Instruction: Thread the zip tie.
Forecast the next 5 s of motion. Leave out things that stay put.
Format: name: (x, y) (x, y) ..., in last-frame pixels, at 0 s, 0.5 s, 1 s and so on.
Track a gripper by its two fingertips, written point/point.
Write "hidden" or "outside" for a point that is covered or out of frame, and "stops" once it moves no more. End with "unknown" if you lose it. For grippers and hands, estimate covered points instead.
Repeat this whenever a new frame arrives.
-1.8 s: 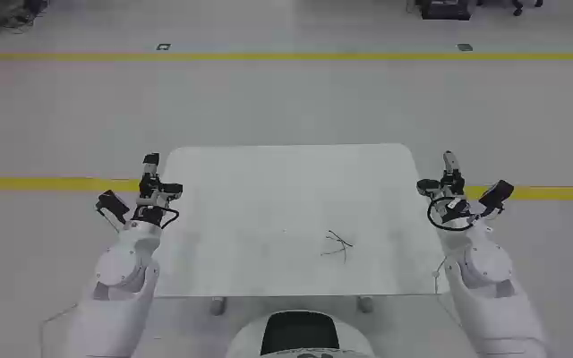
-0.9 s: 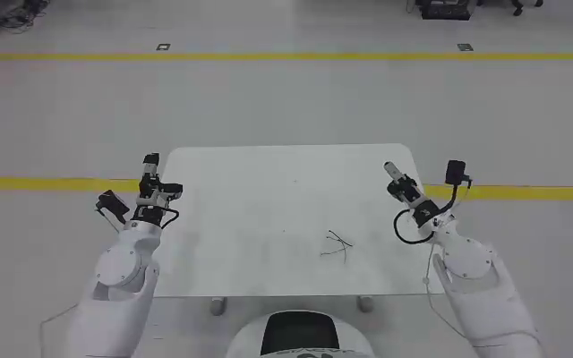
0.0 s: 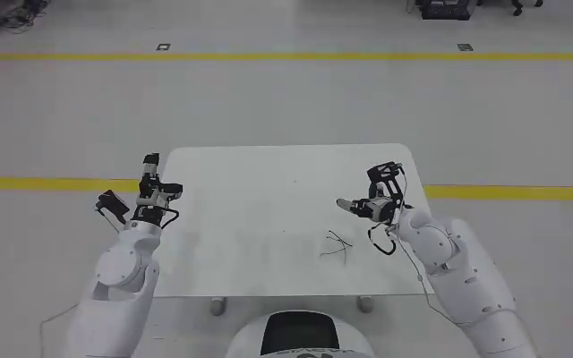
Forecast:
robot's right gripper: (335, 203)/(372, 190) (330, 212)/(366, 195) (324, 234)/(353, 202) (323, 241)/(349, 208) (329, 249)/(350, 210) (329, 255)/(347, 217) (328, 261)/(345, 222) (328, 264)/(345, 225) (330, 263)/(347, 225) (330, 258)/(340, 235) (329, 252)/(335, 237)

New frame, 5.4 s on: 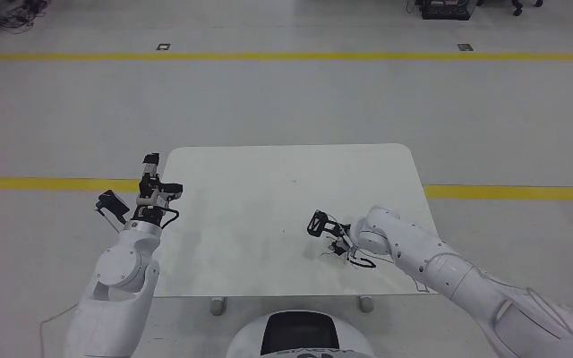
robot's right gripper: (329, 250)/(336, 234) (329, 249)/(335, 237) (330, 249)/(335, 239) (331, 251)/(335, 243) stops

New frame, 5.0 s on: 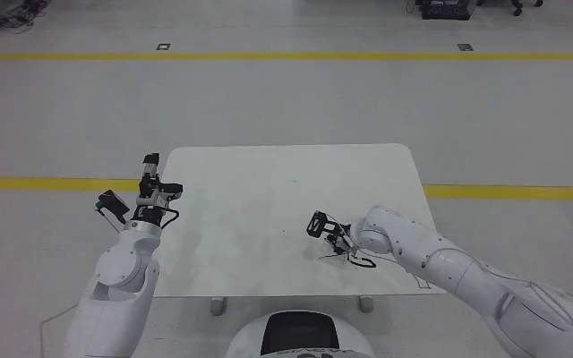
black zip tie: (335, 246) (338, 245) (341, 244) (341, 242) (341, 241) (339, 240) (338, 237) (339, 234) (341, 230) (338, 228) (336, 225)
robot's left gripper: (174, 186)/(152, 155) (174, 186)/(152, 155) (174, 186)/(152, 155) (174, 186)/(152, 155) (174, 186)/(152, 155) (174, 186)/(152, 155) (213, 194)/(211, 167) (229, 199)/(233, 175) (264, 210)/(282, 190) (268, 214)/(284, 193) (290, 226)/(304, 200)
robot's right gripper: (331, 243)/(331, 243) (331, 238)/(331, 238) (334, 238)/(334, 238) (334, 236)/(335, 235) (338, 235)/(338, 235) (338, 234)/(338, 234) (337, 231)/(338, 231) (339, 227)/(339, 227) (343, 224)/(343, 224) (339, 221)/(339, 221) (338, 219)/(339, 219)

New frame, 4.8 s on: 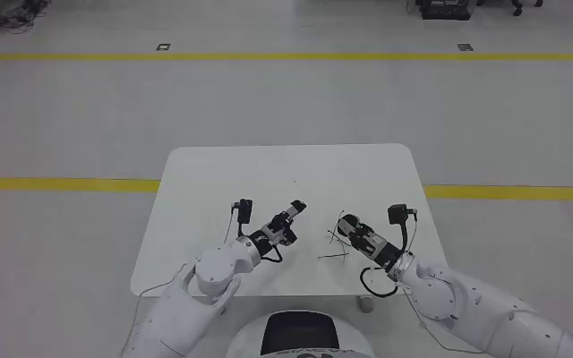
black zip tie: (336, 226) (338, 224) (338, 221) (336, 221) (330, 224) (334, 216) (336, 211) (336, 210) (335, 209) (334, 208) (331, 206)
robot's left gripper: (290, 232)/(302, 203) (287, 220)/(307, 205) (289, 218)/(314, 213) (290, 217)/(311, 215) (293, 222)/(309, 215) (293, 222)/(309, 215) (293, 222)/(309, 215) (307, 238)/(312, 215) (311, 243)/(308, 208) (311, 240)/(304, 201) (320, 234)/(299, 188)
robot's right gripper: (338, 220)/(339, 220) (340, 216)/(341, 216) (342, 214)/(342, 214) (338, 215)/(338, 215) (332, 218)/(333, 218) (337, 208)/(337, 208) (338, 205)/(338, 205) (340, 202)/(340, 202) (338, 203)/(338, 203) (339, 203)/(339, 203) (335, 200)/(335, 200)

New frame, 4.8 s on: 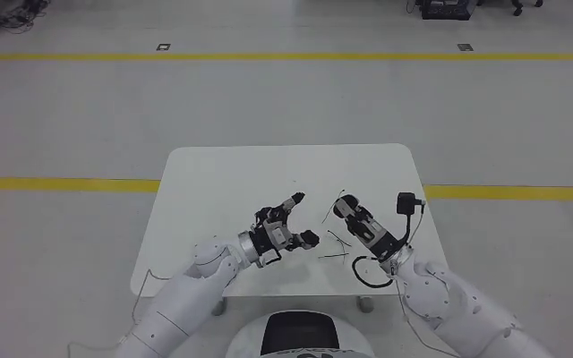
black zip tie: (332, 206) (329, 206) (329, 202) (330, 200) (330, 199) (328, 199) (326, 200) (325, 200) (321, 198) (315, 201) (309, 211)
robot's left gripper: (317, 239)/(300, 193) (323, 237)/(300, 189) (326, 234)/(296, 184) (326, 227)/(295, 182) (330, 220)/(312, 193) (326, 214)/(316, 199) (325, 211)/(318, 201) (322, 206)/(322, 205) (315, 200)/(315, 200) (308, 203)/(308, 203) (300, 210)/(300, 210)
robot's right gripper: (337, 199)/(337, 199) (334, 200)/(334, 200) (336, 196)/(336, 196) (337, 193)/(337, 193) (335, 193)/(335, 193) (332, 194)/(332, 194) (330, 195)/(330, 195) (329, 196)/(329, 196) (329, 198)/(333, 197) (344, 200)/(351, 201) (349, 206)/(346, 217)

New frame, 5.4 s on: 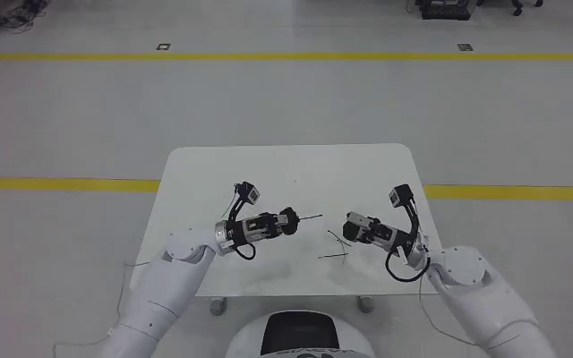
black zip tie: (304, 218) (309, 227) (314, 235) (319, 239) (322, 239) (325, 248) stops
robot's left gripper: (298, 217)/(298, 217) (306, 228)/(306, 228) (312, 234)/(312, 234) (315, 237)/(315, 236) (319, 237)/(319, 237) (320, 246)/(320, 245) (319, 244)/(320, 244) (320, 244)/(320, 244) (320, 245)/(320, 245) (314, 246)/(319, 238) (315, 248)/(321, 234)
robot's right gripper: (349, 215)/(345, 227) (351, 221)/(344, 251) (348, 227)/(342, 257) (347, 228)/(341, 252) (351, 234)/(340, 252) (354, 238)/(343, 252) (342, 246)/(340, 250) stops

